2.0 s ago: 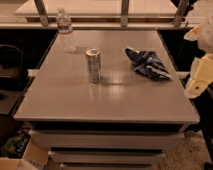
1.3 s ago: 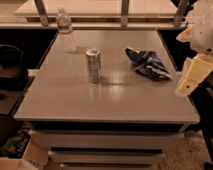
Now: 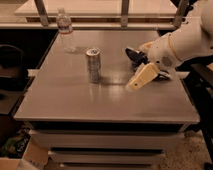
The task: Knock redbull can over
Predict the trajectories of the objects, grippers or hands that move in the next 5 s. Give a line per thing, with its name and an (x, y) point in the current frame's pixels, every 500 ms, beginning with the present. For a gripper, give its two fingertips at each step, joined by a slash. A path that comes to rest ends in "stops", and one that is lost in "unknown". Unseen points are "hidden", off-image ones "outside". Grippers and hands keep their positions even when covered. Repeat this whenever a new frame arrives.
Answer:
silver Red Bull can: (94, 65) (94, 65) (94, 65) (94, 65) (94, 65) (94, 65) (94, 65) (93, 65) (95, 65) (98, 66) (103, 66)
robot gripper with cream fingers: (128, 89)/(140, 48) (119, 85)/(131, 46) (109, 82)/(122, 43) (100, 83)/(113, 46) (95, 83)/(108, 48) (92, 81)/(103, 49) (89, 78)/(98, 49) (88, 71)/(95, 54) (89, 68)/(95, 56) (92, 69)/(97, 56) (98, 71)/(102, 57)

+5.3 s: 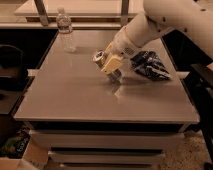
silver Red Bull can: (106, 66) (110, 68) (111, 71) (110, 74) (109, 76) (107, 78) (106, 79) stops
robot gripper with cream fingers: (102, 72)/(104, 58) (107, 76)/(108, 62) (109, 80)/(108, 66) (109, 83)/(108, 69) (108, 86)/(106, 71) (106, 88)/(104, 73) (104, 89)/(103, 74) (104, 90)/(102, 75) (108, 95)/(98, 69) (113, 100)/(96, 62) (115, 99)/(98, 60)

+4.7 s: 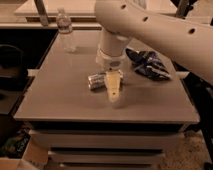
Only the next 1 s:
robot gripper with cream fingers: (113, 100)/(97, 61) (116, 99)/(99, 59) (119, 97)/(101, 57)

